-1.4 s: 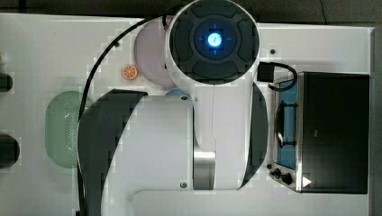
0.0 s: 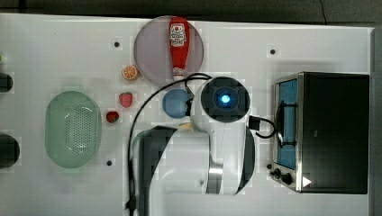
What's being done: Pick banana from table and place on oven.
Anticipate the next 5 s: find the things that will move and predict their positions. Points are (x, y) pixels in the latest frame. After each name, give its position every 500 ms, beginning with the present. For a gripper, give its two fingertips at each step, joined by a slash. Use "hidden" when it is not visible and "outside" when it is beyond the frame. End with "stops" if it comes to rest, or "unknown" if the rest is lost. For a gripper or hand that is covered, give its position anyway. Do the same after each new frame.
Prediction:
yellow banana: (191, 127) (191, 127) hidden hidden hidden hidden hidden hidden (355, 106) (338, 123) (326, 129)
gripper: (215, 142)/(197, 117) (212, 139)/(196, 117) (203, 144)/(187, 125) (196, 141)/(183, 125) (194, 134)/(189, 127) (194, 124)/(188, 117) (203, 129)/(195, 119) (261, 117)/(253, 104) (327, 135)/(319, 126) (352, 143)/(343, 135) (372, 142)/(344, 121)

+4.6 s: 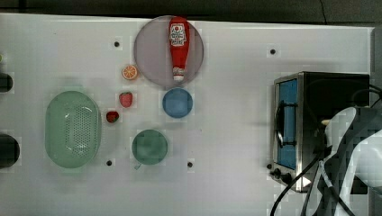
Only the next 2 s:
yellow banana: (335, 125) (325, 130) hidden (324, 131) hidden
gripper: (354, 143)/(344, 134) (372, 141)/(344, 120) (365, 143)/(332, 123) (364, 161)/(324, 127) (274, 142)/(239, 100)

